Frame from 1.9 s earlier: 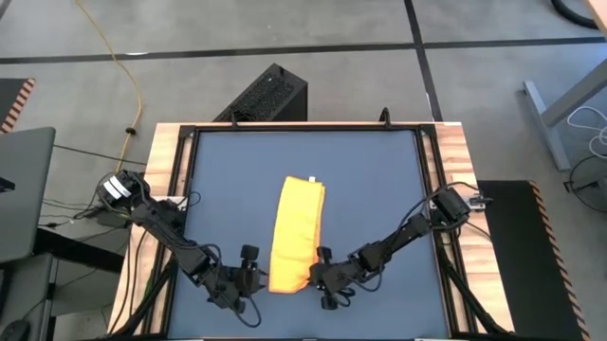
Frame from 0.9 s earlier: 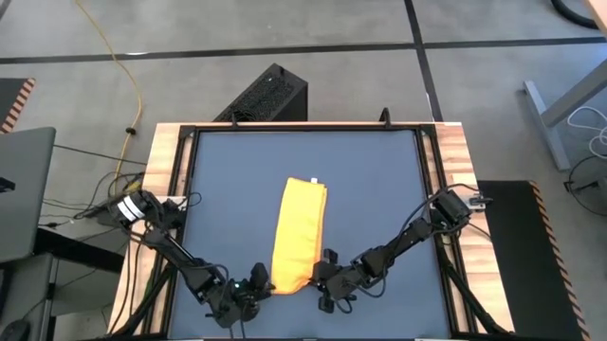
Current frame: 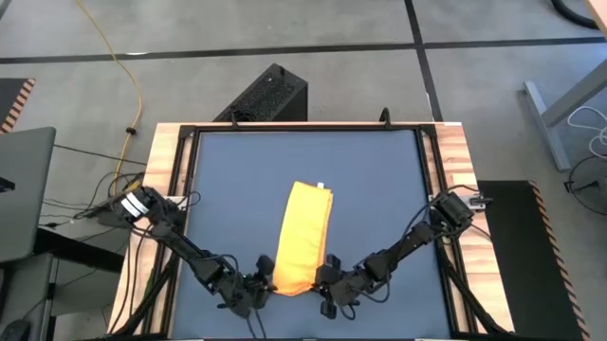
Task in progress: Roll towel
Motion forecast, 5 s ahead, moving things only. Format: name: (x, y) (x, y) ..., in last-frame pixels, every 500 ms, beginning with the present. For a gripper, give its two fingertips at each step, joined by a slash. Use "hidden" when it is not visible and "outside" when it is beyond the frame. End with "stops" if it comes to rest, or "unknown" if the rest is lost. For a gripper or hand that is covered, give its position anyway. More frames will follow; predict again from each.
robot's left gripper: (275, 289)/(275, 289) (271, 291)/(271, 291) (273, 290)/(273, 290) (272, 294)/(272, 294) (273, 292)/(273, 292) (272, 291)/(272, 291) (271, 291)/(271, 291) (271, 291)/(271, 291) (269, 293)/(268, 294) (264, 296)/(263, 300) (274, 300)/(272, 304)
robot's right gripper: (309, 291)/(310, 289) (311, 296)/(311, 295) (311, 299)/(312, 296) (307, 317)/(305, 305) (312, 317)/(308, 305) (302, 315)/(299, 304) (300, 310)/(299, 301) (298, 305)/(298, 297) (300, 301)/(300, 301) (301, 305)/(301, 305) (304, 305)/(304, 305)

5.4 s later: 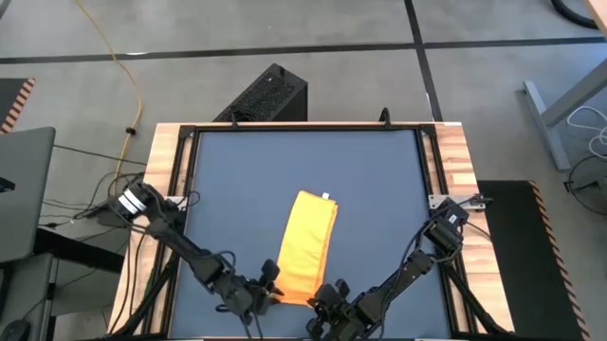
robot's right gripper: (308, 301)/(308, 301) (310, 299)/(311, 299) (310, 299)/(310, 299) (309, 301)/(312, 298) (308, 312)/(310, 302) (310, 315)/(308, 304) (311, 306)/(310, 296) (312, 298)/(314, 289) (312, 308)/(313, 307) (312, 315)/(313, 312) (315, 321)/(317, 315)

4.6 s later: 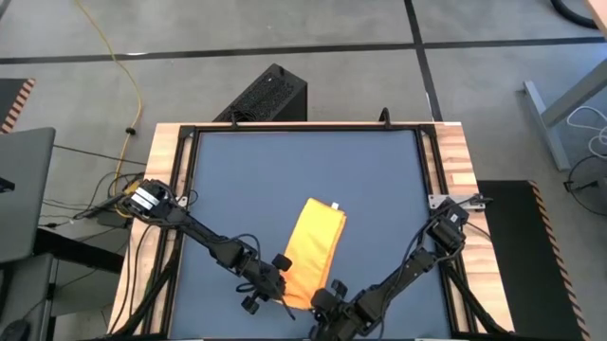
robot's right gripper: (312, 315)/(313, 312) (316, 323)/(318, 313) (308, 327)/(305, 311) (300, 332)/(295, 319) (303, 319)/(300, 306) (307, 314)/(305, 301) (306, 317)/(304, 304) (293, 323)/(292, 309) (302, 317)/(301, 304) (307, 323)/(306, 309) (306, 319)/(307, 307)

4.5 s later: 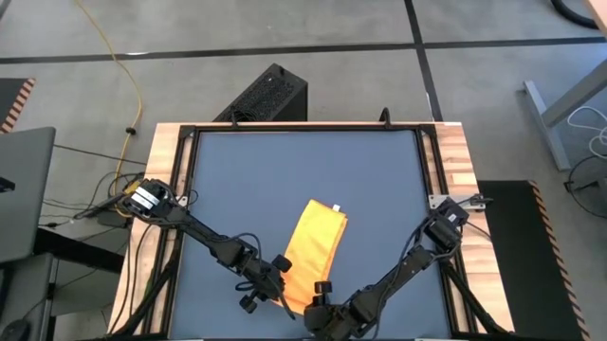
yellow towel: (311, 257) (312, 259) (312, 261) (313, 262) (313, 262) (313, 262) (313, 262) (313, 262) (312, 263) (315, 271) (318, 276)
robot's left gripper: (278, 297)/(275, 300) (278, 297)/(275, 301) (279, 297)/(276, 301) (280, 298)/(277, 301) (281, 298)/(278, 302) (281, 298)/(278, 302) (281, 298)/(278, 302) (281, 298)/(278, 302) (279, 302)/(276, 305) (278, 306)/(275, 309) (279, 309)/(275, 312)
robot's right gripper: (307, 323)/(306, 309) (306, 319)/(307, 307) (311, 315)/(311, 315) (311, 324)/(312, 311) (303, 330)/(301, 313) (294, 321)/(293, 308) (305, 323)/(306, 312) (305, 324)/(306, 313) (307, 323)/(309, 313) (313, 331)/(314, 330) (315, 333)/(315, 332)

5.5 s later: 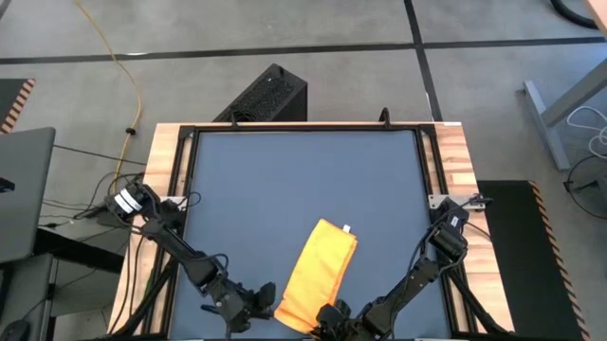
robot's left gripper: (274, 316)/(270, 318) (282, 309)/(277, 311) (282, 307)/(282, 307) (273, 313)/(273, 313) (273, 311)/(273, 311) (273, 320)/(270, 322) (283, 320)/(273, 327) (283, 316)/(277, 320) (279, 312)/(279, 312) (280, 301)/(280, 301) (279, 298)/(279, 298)

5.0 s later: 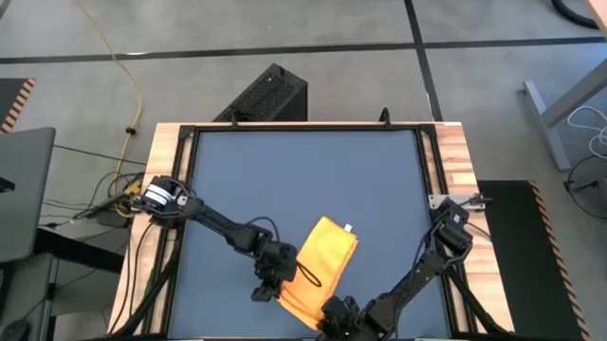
robot's left gripper: (279, 298)/(279, 298) (282, 292)/(282, 292) (284, 286)/(284, 286) (285, 282)/(285, 283) (280, 276)/(279, 280) (279, 288)/(275, 293) (289, 290)/(282, 298) (290, 284)/(282, 293) (290, 285)/(287, 289) (284, 293)/(284, 293) (285, 280)/(285, 280)
robot's right gripper: (317, 328)/(319, 325) (321, 328)/(322, 324) (301, 318)/(302, 309) (297, 305)/(299, 297) (300, 302)/(302, 297) (300, 300)/(302, 295) (299, 300)/(301, 295) (298, 300)/(300, 295) (297, 302)/(299, 297) (296, 305)/(298, 299) (289, 310)/(290, 305)

